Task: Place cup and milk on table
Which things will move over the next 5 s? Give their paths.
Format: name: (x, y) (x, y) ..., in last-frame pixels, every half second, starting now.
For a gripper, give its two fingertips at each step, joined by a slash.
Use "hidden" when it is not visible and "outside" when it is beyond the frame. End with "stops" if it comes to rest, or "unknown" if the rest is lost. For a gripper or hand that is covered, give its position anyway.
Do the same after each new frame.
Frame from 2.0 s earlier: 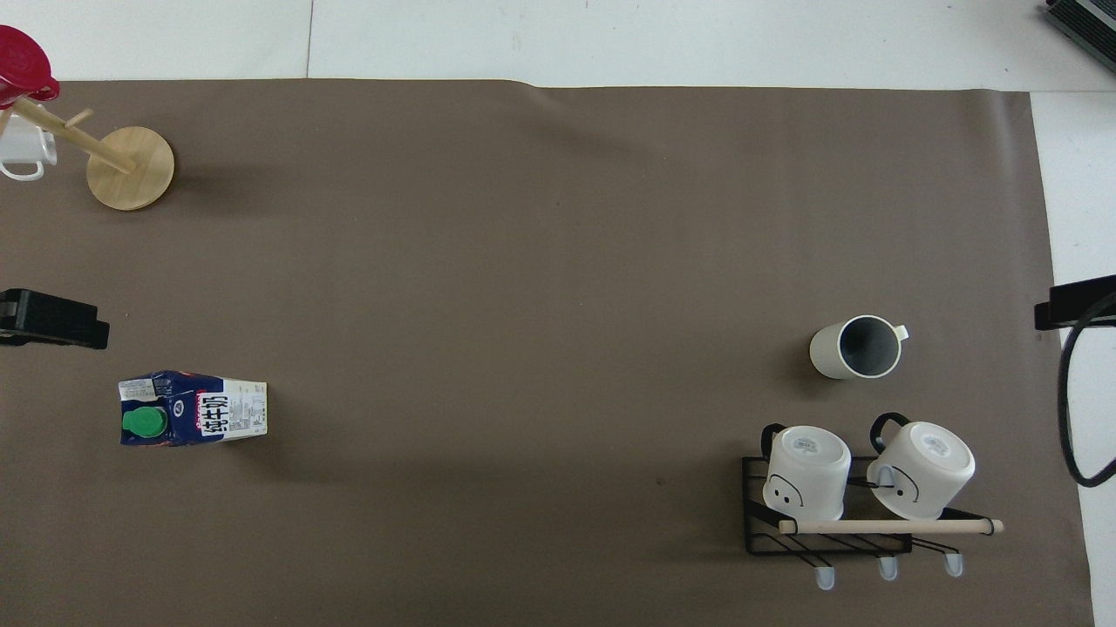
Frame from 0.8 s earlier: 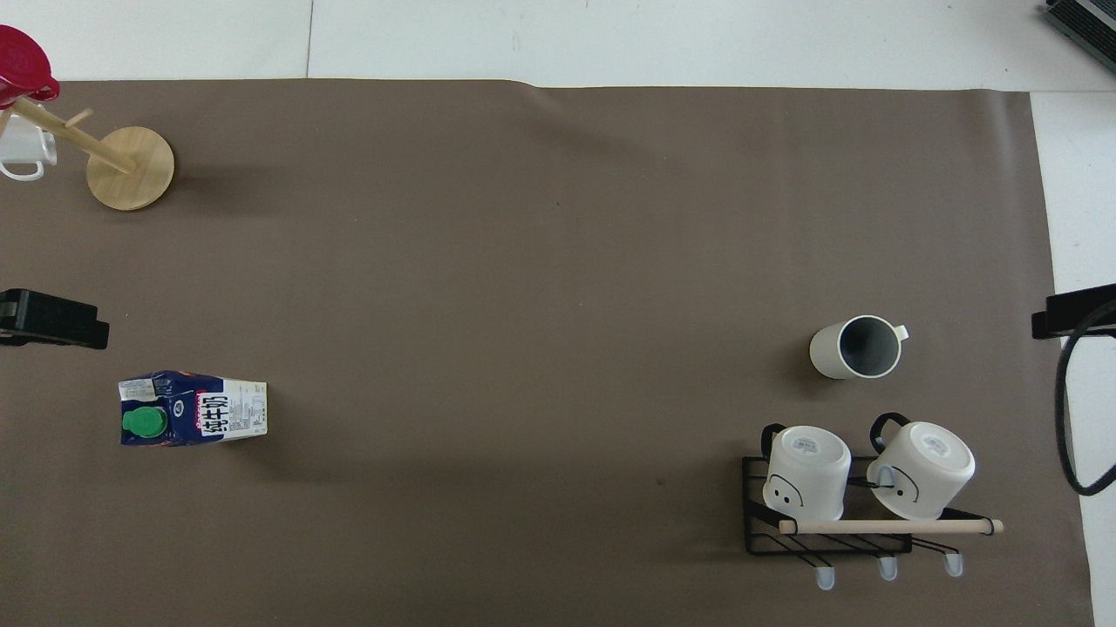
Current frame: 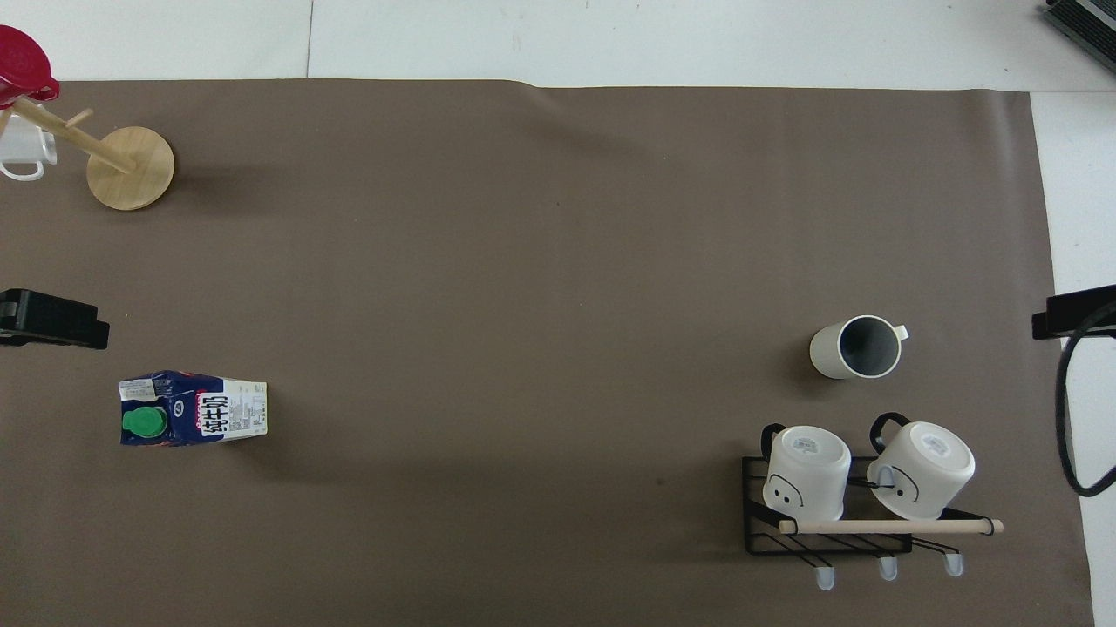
white cup with dark interior: (856, 347) (856, 347) (856, 347) (856, 347) (856, 347) (856, 347) (856, 347) (856, 347) (856, 347) (855, 341) (846, 316)
robot's right gripper: outside/(1043, 326) outside/(1043, 326) outside/(1040, 331) outside/(1038, 333) (1059, 314)/(964, 311) (967, 297)/(886, 296) (898, 316)/(829, 318) (875, 339)/(809, 338) (862, 341)/(804, 336) (829, 338)/(823, 337) (828, 300)/(825, 300)

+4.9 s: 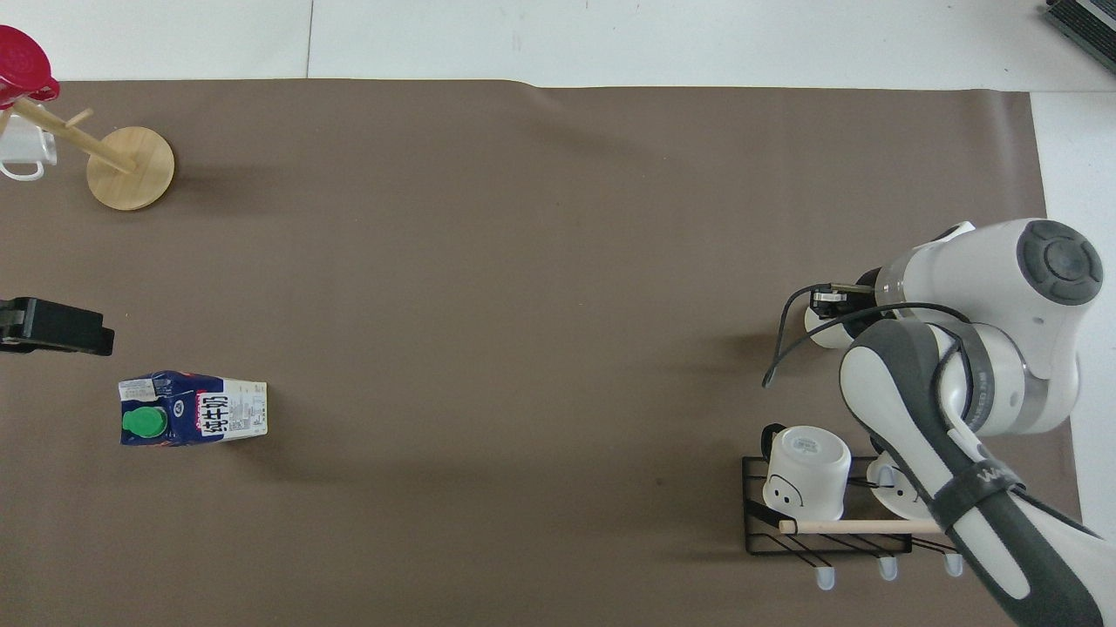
white cup with dark interior: (851, 320) (829, 303) (725, 324) (628, 347) hidden hidden hidden hidden hidden hidden (568, 343)
robot's left gripper: (100, 341)/outside (116, 369)/(20, 372) (145, 385)/(60, 384) (172, 394)/(91, 392) (180, 395)/(100, 394) (191, 395)/(113, 393) (203, 398)/(126, 394) (203, 398)/(126, 393) (195, 399)/(133, 392) (189, 398)/(142, 392) (171, 380)/(125, 377)
robot's right gripper: (828, 311)/(825, 310) (807, 292)/(803, 291) (700, 318)/(696, 318) (613, 359)/(609, 359) (551, 341)/(547, 341) (545, 336)/(542, 336) (545, 343)/(542, 343) (556, 345)/(531, 343) (574, 334)/(508, 329) (637, 317)/(561, 313) (772, 301)/(689, 297)

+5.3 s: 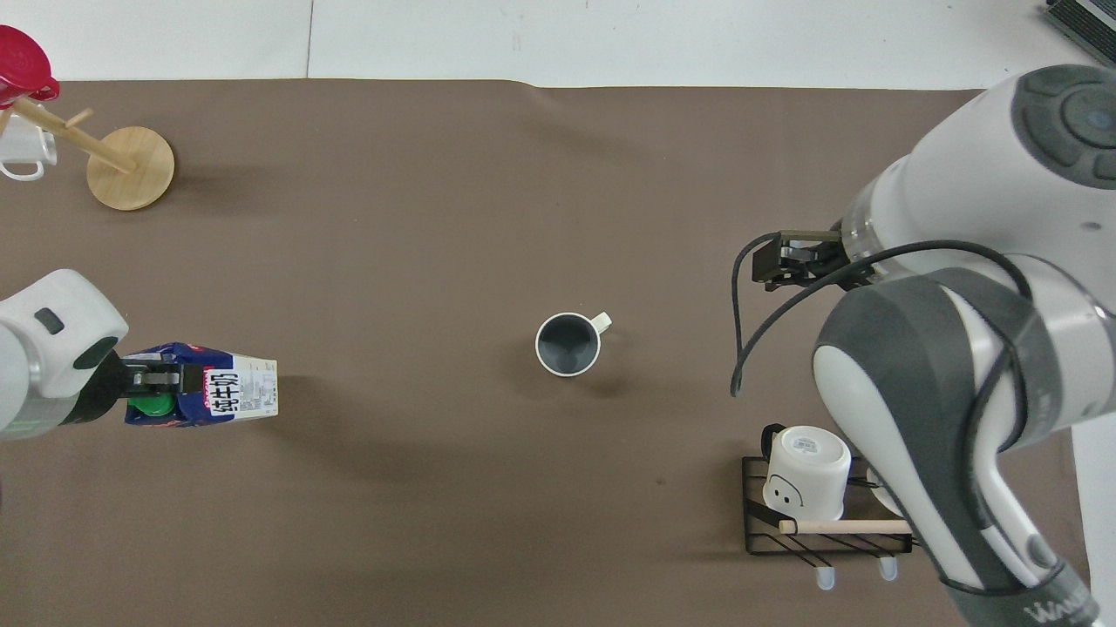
blue milk carton with green cap: (199, 387) (297, 392) (371, 370) (425, 354) (442, 354) (458, 352) (465, 345) stops
robot's left gripper: (193, 376)/(147, 376) (303, 382)/(257, 387) (377, 360)/(335, 366) (431, 334)/(391, 341) (447, 337)/(406, 345) (462, 337)/(422, 346) (469, 331)/(426, 340) (484, 330)/(415, 344) (497, 337)/(425, 351) (432, 349)/(346, 364) (219, 323)/(120, 327)
robot's right gripper: (860, 289)/(774, 281) (1007, 280)/(917, 272) (1077, 279)/(978, 269) outside/(1041, 307) outside/(1030, 320) outside/(1029, 322) stops

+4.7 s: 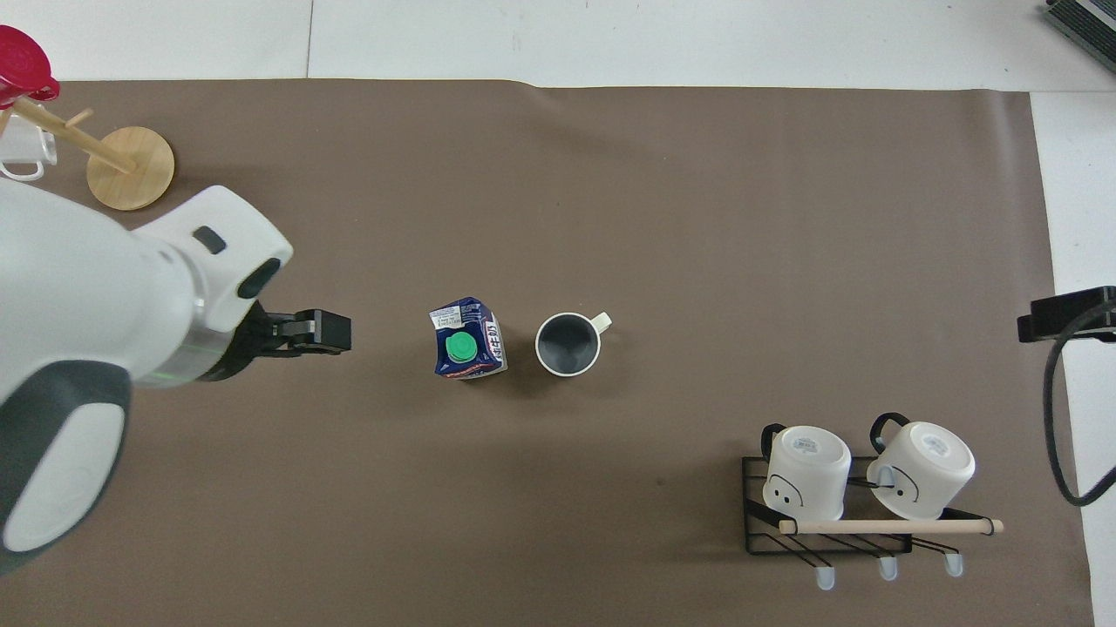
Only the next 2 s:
robot's left gripper: (329, 340)/(236, 349) (170, 319)/(67, 325) (118, 324)/(13, 326) (110, 328)/(6, 330) (123, 342)/(20, 340)

